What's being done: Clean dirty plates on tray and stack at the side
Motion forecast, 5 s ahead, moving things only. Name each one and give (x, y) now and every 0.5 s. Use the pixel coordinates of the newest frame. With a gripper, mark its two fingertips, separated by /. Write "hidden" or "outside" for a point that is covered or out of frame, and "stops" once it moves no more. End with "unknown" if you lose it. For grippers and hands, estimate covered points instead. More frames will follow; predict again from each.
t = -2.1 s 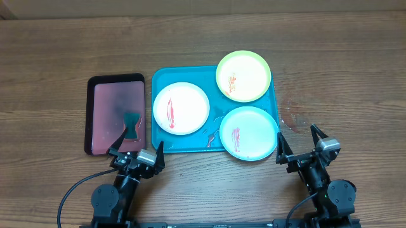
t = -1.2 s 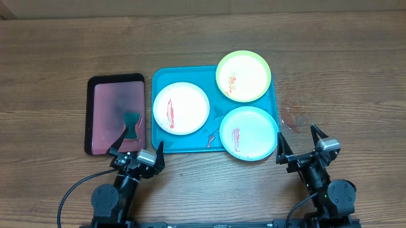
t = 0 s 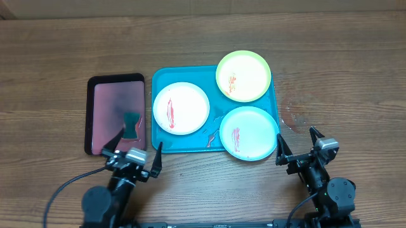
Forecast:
robot's left gripper: (124, 128)/(159, 141) (115, 100)/(155, 116) (127, 79)/(163, 93) (132, 91)/(166, 91) (114, 117)/(149, 104) (110, 116)/(143, 106) (111, 112)/(140, 102) (110, 112)/(142, 101) (111, 111)/(141, 102) (113, 120)/(142, 111) (119, 121)/(137, 115)
robot's right gripper: (279, 135)/(311, 129) (288, 113)/(325, 105) (272, 72)/(306, 68) (245, 74)/(271, 74) (224, 78)/(251, 78) (208, 94)/(219, 93) (208, 102)/(216, 102) (207, 104)/(214, 104) (211, 107)/(213, 107) stops

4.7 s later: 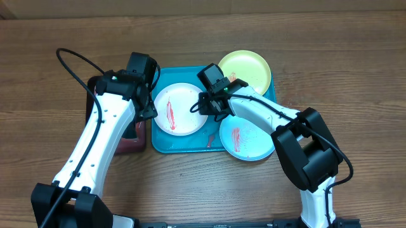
green and pink sponge: (131, 125) (131, 125) hidden hidden hidden hidden hidden hidden (129, 123) (155, 117) (176, 114)
robot's left gripper: (114, 121)/(142, 113) (114, 126)/(133, 119) (121, 129)/(140, 125) (119, 129)/(137, 126) (123, 128)/(137, 126) (128, 126)/(133, 126) (128, 127)/(133, 126) (131, 129)/(131, 129) (125, 114)/(125, 114) (152, 105)/(152, 105) (168, 103)/(168, 103)

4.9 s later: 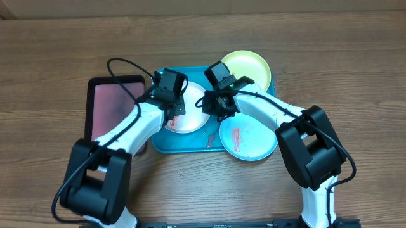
green and pink sponge: (175, 114) (181, 115) (180, 110) (183, 113) (188, 115) (179, 114) (184, 118) (184, 115) (179, 109) (187, 116) (185, 109)
robot's left gripper: (168, 103)/(168, 103) (176, 108)/(176, 108) (187, 103)/(187, 103) (174, 115)/(174, 115) (192, 112)/(192, 112) (170, 104)/(170, 105) (193, 117)/(193, 117) (177, 126)/(177, 126) (164, 99)/(164, 99) (196, 112)/(196, 112) (185, 93)/(185, 93)

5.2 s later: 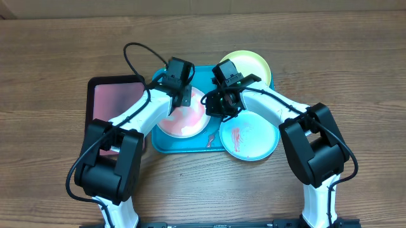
white plate: (183, 111) (181, 121) (183, 113) (182, 116) (182, 115) (184, 112) (196, 101) (203, 91) (205, 81) (204, 72) (200, 86)
green and pink sponge: (181, 104) (176, 123) (186, 112) (174, 119) (186, 115) (170, 87) (162, 86) (158, 86) stops
robot's left gripper: (175, 94)/(175, 94) (183, 121)/(183, 121) (181, 104)/(181, 104) (169, 118)/(169, 118) (190, 115)/(190, 115) (168, 74)/(168, 74) (157, 77)/(157, 77) stops
robot's right gripper: (211, 113)/(211, 113) (210, 115)/(210, 115) (211, 113)/(211, 113) (210, 115)/(210, 115) (210, 115)/(210, 115) (209, 115)/(210, 116) (220, 110)/(220, 110) (236, 95)/(236, 95) (231, 91)/(231, 91) (229, 85)/(229, 85) (231, 94)/(231, 94)

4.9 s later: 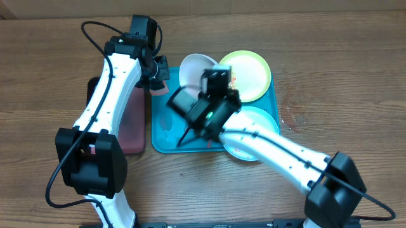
white plate: (202, 80) (193, 108) (190, 118) (190, 118) (188, 116) (186, 113) (186, 111) (187, 109) (187, 108) (187, 109) (185, 113)
green and pink sponge: (159, 87) (159, 87) (159, 87) (159, 88) (162, 98) (166, 111) (170, 115) (172, 113) (174, 111) (187, 112) (180, 114)
robot's left gripper: (159, 79)/(159, 79) (159, 79)/(159, 79) (159, 79)/(159, 79) (159, 79)/(159, 79) (161, 82)/(161, 82) (169, 108)/(169, 108) (174, 114)/(174, 114) (192, 117)/(193, 117) (162, 106)/(162, 106) (198, 110)/(198, 110) (171, 99)/(171, 99)
robot's right gripper: (231, 92)/(231, 92) (220, 114)/(222, 114) (212, 109)/(224, 108) (215, 111)/(222, 110) (215, 114)/(215, 114) stops

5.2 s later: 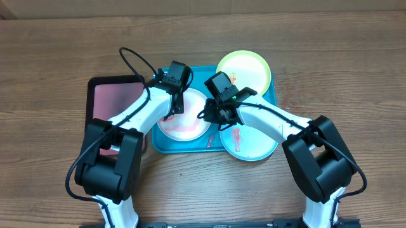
white plate: (184, 115) (185, 114) (185, 114) (186, 116) (189, 114) (206, 100) (224, 86) (226, 79) (226, 65) (228, 71) (230, 85)
green and pink sponge: (171, 113) (172, 113) (175, 113) (187, 111) (180, 110) (172, 104) (163, 99) (162, 101) (162, 104) stops
robot's left gripper: (163, 107)/(163, 107) (198, 114)/(198, 114) (164, 112)/(164, 112) (197, 116)/(197, 116) (170, 108)/(170, 108) (166, 95)/(166, 95) (161, 88)/(161, 88) (161, 93)/(161, 93) (162, 97)/(162, 97) (162, 97)/(162, 97) (167, 97)/(167, 97)
robot's right gripper: (215, 116)/(215, 116) (216, 116)/(216, 116) (215, 117)/(215, 117) (215, 117)/(215, 117) (215, 117)/(215, 117) (219, 113)/(219, 113) (253, 87)/(253, 87) (250, 87)/(250, 87) (249, 79)/(249, 79) (248, 81)/(248, 81) (273, 90)/(273, 90)

